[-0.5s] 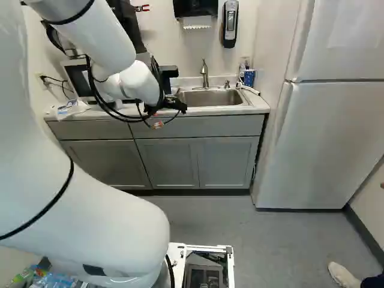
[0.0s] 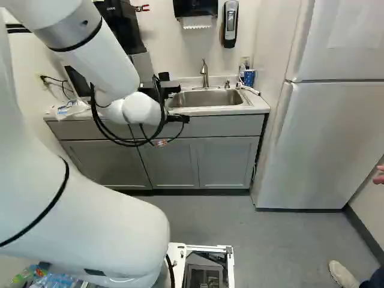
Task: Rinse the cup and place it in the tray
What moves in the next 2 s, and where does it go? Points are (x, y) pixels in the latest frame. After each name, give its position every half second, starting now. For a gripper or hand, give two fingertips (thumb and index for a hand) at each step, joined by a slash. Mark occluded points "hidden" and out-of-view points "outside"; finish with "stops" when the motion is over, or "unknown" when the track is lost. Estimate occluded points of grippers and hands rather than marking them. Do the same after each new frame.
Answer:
black robot gripper: (145, 117)/(188, 119) (146, 127)/(190, 127) (147, 134)/(191, 133) (147, 139)/(191, 137) (147, 140)/(191, 139)
human hand: (377, 167)/(373, 181) (383, 187)/(379, 190) outside (383, 183)/(380, 186) (383, 180)/(379, 184)

